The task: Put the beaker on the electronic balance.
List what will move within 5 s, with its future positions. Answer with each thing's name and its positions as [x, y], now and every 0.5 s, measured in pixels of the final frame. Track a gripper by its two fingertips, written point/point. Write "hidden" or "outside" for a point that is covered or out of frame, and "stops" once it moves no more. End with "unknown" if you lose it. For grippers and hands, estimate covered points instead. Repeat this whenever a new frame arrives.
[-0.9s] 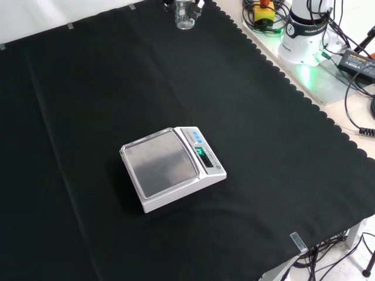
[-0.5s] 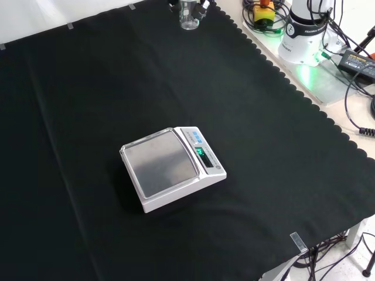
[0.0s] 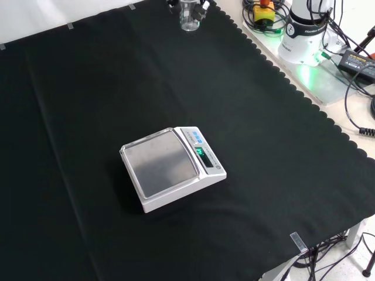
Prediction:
clear glass beaker: [189, 12] [170, 31] [142, 62] [139, 95] [151, 130] [154, 134] [156, 139] [157, 144] [157, 148] stops
robot gripper: [175, 12]/[197, 17] [156, 33]/[178, 38] [128, 64]/[150, 69] [124, 99]/[146, 106] [136, 137]/[158, 145] [139, 141]/[160, 149] [141, 145]/[162, 153] [143, 153]/[163, 160] [145, 162]/[165, 169] [145, 155]/[163, 162] [124, 160]/[166, 164]

